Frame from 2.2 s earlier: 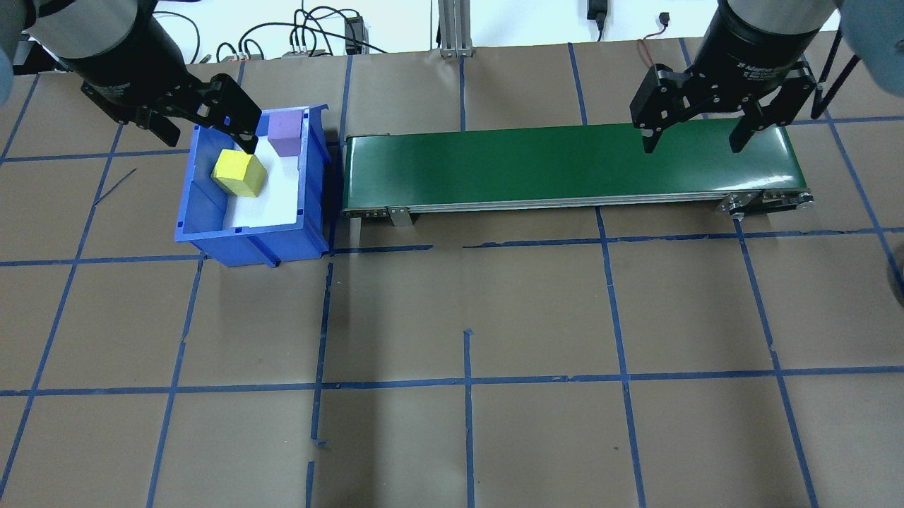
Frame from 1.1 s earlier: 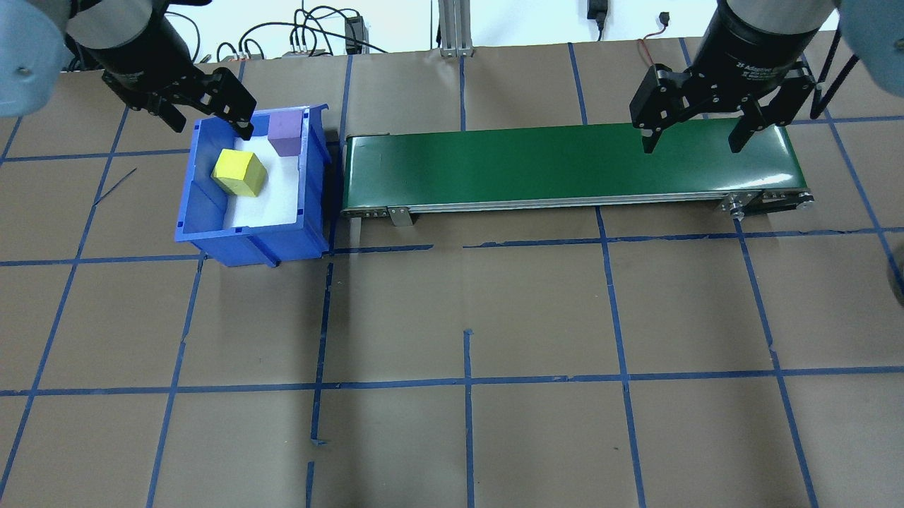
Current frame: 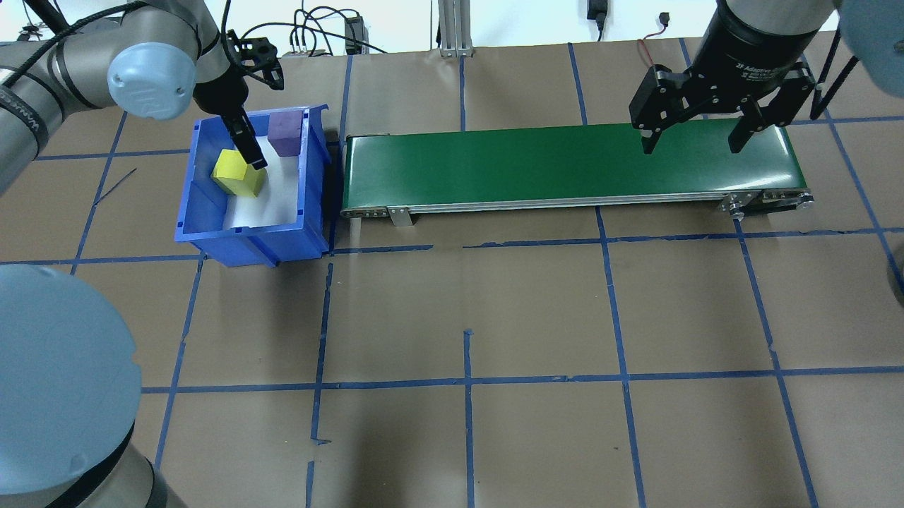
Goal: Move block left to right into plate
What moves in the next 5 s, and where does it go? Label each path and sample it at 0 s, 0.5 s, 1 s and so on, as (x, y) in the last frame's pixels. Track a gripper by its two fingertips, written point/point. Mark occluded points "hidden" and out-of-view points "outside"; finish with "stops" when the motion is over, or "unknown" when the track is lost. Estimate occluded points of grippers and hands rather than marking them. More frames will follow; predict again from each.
yellow block: (240, 172) (240, 172) (240, 172) (240, 172) (234, 156) (278, 143) (359, 137) (391, 154) (410, 155) (427, 154) (446, 154)
robot's left gripper: (248, 128)/(263, 164) (246, 135)/(233, 175) (241, 138)/(221, 176) (248, 163)/(237, 184) (240, 160)/(235, 171) (239, 128)/(236, 141) (355, 130)/(352, 146) (387, 127)/(381, 170) (340, 95)/(337, 141) (265, 71)/(264, 114) (280, 100)/(278, 139)

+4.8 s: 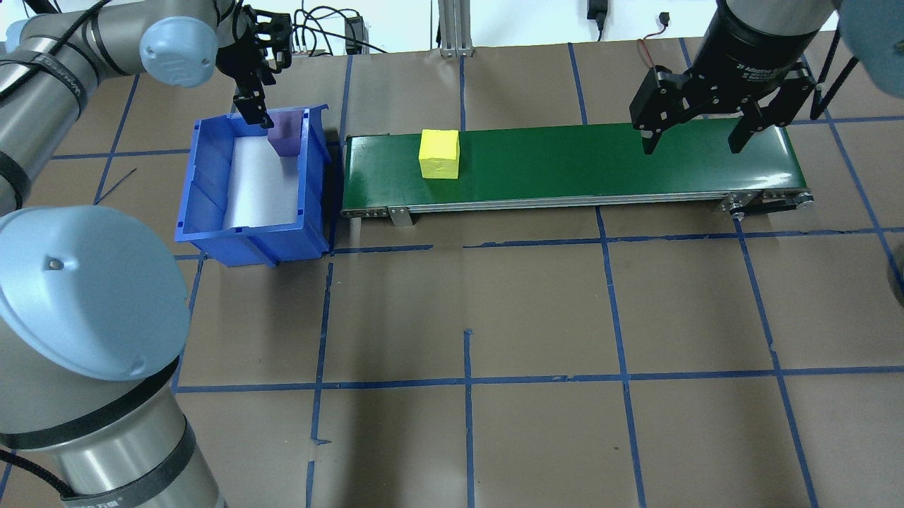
yellow block: (439, 154) (459, 154) (477, 152) (494, 151) (511, 150) (532, 150) (552, 149) (569, 148) (590, 147) (609, 146) (627, 145)
purple block: (285, 133) (285, 131) (281, 121) (257, 97) (321, 111) (379, 141) (395, 156) (410, 156) (430, 156) (451, 155) (468, 155)
robot's left gripper: (273, 88)/(272, 128) (290, 130)/(289, 146) (281, 123)/(280, 134) (253, 100)/(251, 113) (352, 121)/(350, 134) (389, 131)/(383, 171) (381, 128)/(376, 170) (331, 109)/(329, 163) (279, 139)/(322, 179) (232, 141)/(300, 143) (204, 157)/(279, 157)
robot's right gripper: (648, 150)/(729, 148) (648, 150)/(728, 149) (647, 150)/(728, 149) (647, 150)/(727, 149) (647, 150)/(728, 149) (648, 150)/(728, 149) (649, 150)/(729, 148) (651, 149)/(731, 147) (687, 141)/(766, 139) (764, 113)/(834, 111) (741, 107)/(800, 107)

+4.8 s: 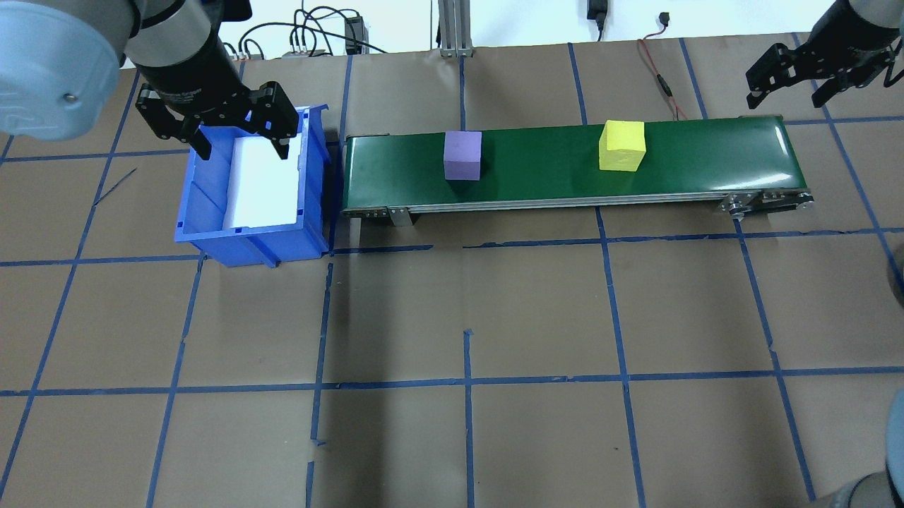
yellow block: (621, 145) (639, 144) (658, 144) (680, 142) (699, 141) (718, 141) (737, 140) (754, 139) (813, 152) hidden hidden
purple block: (462, 155) (479, 154) (499, 154) (520, 152) (539, 151) (558, 151) (578, 150) (596, 149) (616, 148) (635, 147) (647, 147)
robot's left gripper: (212, 153)/(285, 153) (198, 139)/(276, 138) (202, 144)/(279, 142) stops
robot's right gripper: (750, 105)/(812, 104) (731, 112)/(782, 119) (724, 111)/(770, 126) (718, 109)/(762, 128) (716, 113)/(760, 131) (714, 118)/(758, 136) (718, 127)/(762, 141) (744, 139)/(758, 142) (789, 144)/(801, 145) outside outside

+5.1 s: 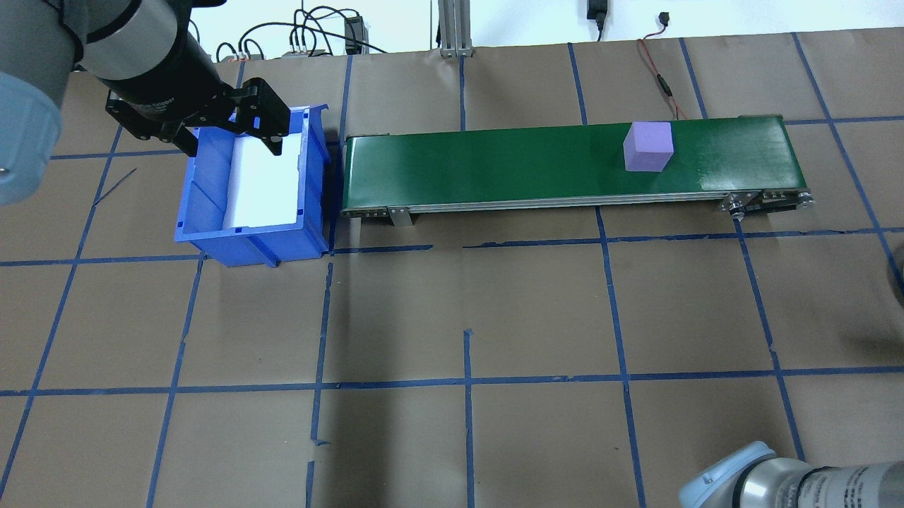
purple block: (648, 147) (677, 145) (696, 144) (715, 143) (736, 142) (755, 141) (774, 140) (789, 140) (823, 157) (900, 202) hidden
robot's right gripper: outside outside outside outside (897, 168)/outside (792, 134)/(843, 154) (755, 126)/(798, 145) (764, 141)/(779, 147) (792, 153)/(808, 157) (903, 219)/outside outside

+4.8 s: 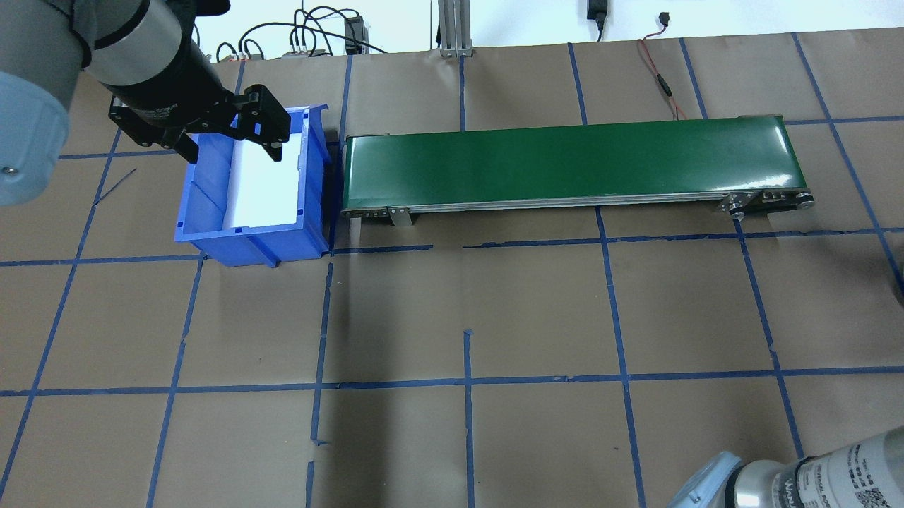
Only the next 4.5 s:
robot's right gripper: outside outside outside outside (842, 211)/outside (693, 168)/(773, 173) (626, 147)/(705, 155) (638, 141)/(720, 149) (636, 150)/(718, 157) (635, 153)/(716, 161)

